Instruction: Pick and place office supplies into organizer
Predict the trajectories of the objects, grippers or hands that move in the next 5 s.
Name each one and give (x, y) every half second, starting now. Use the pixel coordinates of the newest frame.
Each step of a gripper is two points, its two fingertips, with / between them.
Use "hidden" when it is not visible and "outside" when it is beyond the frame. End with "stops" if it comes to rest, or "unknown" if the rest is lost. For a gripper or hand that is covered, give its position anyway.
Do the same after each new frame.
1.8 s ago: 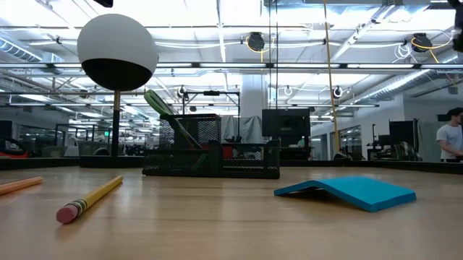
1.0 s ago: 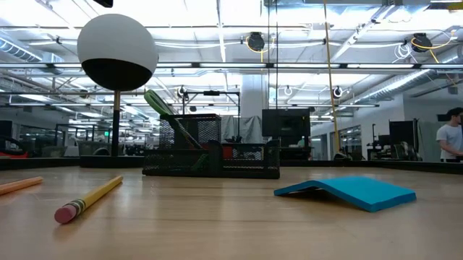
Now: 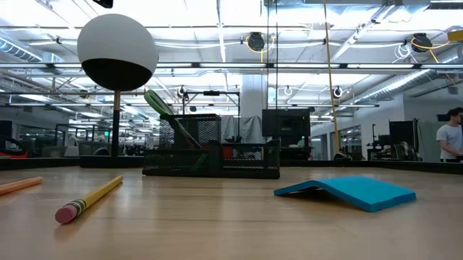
black pen: hidden hidden hidden hidden hidden hidden hidden hidden (368, 126) (301, 107) (271, 74)
robot's right gripper: outside outside outside outside outside outside outside (446, 129)/(448, 130) (335, 113)/(336, 115) (289, 100)/(289, 101) (261, 56)/(261, 58)

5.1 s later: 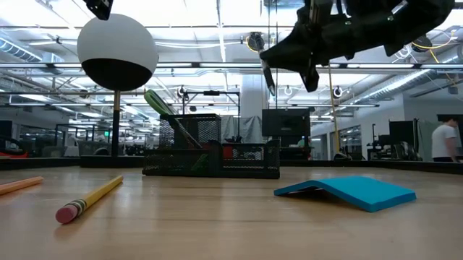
black pen: (265, 66) (259, 60) (234, 77) (206, 78) (205, 95) (207, 101) (201, 104) (196, 136) stops
robot's left gripper: outside (144, 5)/outside (161, 24)/(156, 15) (162, 23)/(157, 14) (163, 21)/(158, 11) (163, 21)/(158, 11) (163, 21)/(158, 11) (163, 21)/(158, 11) (158, 17)/(151, 6) (143, 31)/(132, 21) (111, 44)/(92, 34)
robot's right gripper: (261, 58)/(261, 60) (256, 55)/(257, 56) (231, 71)/(232, 72) (208, 76)/(208, 76) (207, 92)/(208, 93) (209, 98)/(209, 100) (207, 96)/(209, 100) (205, 93)/(209, 99) (204, 73)/(207, 80) (209, 47)/(211, 56) (207, 25)/(207, 37)

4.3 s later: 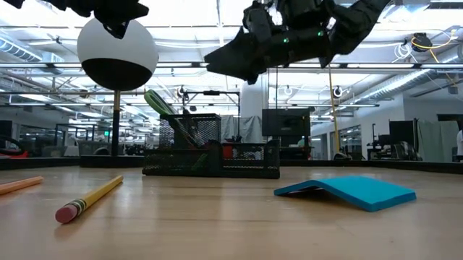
robot's left gripper: (152, 25)/(142, 15) (127, 29)/(111, 19) (100, 68)/(78, 60) (78, 97)/(46, 95) (51, 136)/(11, 139) (43, 174)/(2, 179) (54, 178)/(16, 184) (49, 195)/(10, 201) (32, 197)/outside (8, 198)/(5, 199) (10, 198)/(9, 198)
robot's right gripper: (208, 58)/(211, 66) (207, 32)/(208, 43) (207, 26)/(207, 38) (210, 37)/(209, 48) (211, 45)/(211, 55) (212, 49)/(212, 59) stops

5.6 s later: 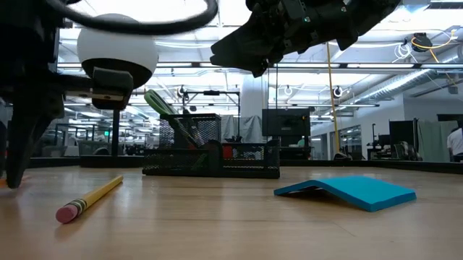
orange pencil: (4, 182) (1, 172) (76, 55) (118, 43) (140, 33) (150, 25) (162, 25) (182, 30) (193, 42) (203, 58) (213, 75)
robot's left gripper: (19, 186)/(19, 186) (13, 176)/(13, 176) (78, 89)/(78, 89) (116, 68)/(116, 68) (148, 66)/(148, 66) (166, 19)/(166, 19) (172, 31)/(172, 31) (189, 39)/(189, 39) (199, 54)/(199, 54) (211, 64)/(211, 64) (218, 84)/(218, 84)
robot's right gripper: (212, 49)/(212, 59) (212, 49)/(212, 59) (213, 48)/(215, 57) (224, 35)/(227, 46) (226, 26)/(229, 39) (238, 5)/(239, 20) outside/(239, 13) stops

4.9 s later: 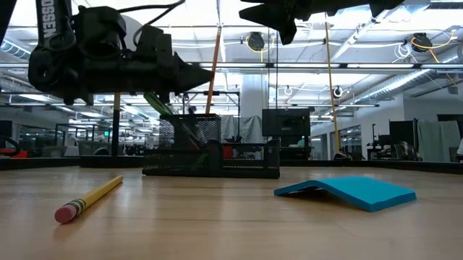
orange pencil: (213, 74) (213, 76) (213, 77) (213, 98) (212, 110) stops
robot's left gripper: (218, 83)/(218, 83) (218, 84)/(218, 84) (218, 86)/(218, 86) (218, 88)/(219, 85) (218, 83)/(219, 79) (213, 55)/(213, 50) (201, 43)/(199, 40) (186, 53)/(180, 54) (159, 43)/(147, 45) (144, 80)/(126, 82) (119, 122)/(96, 124)

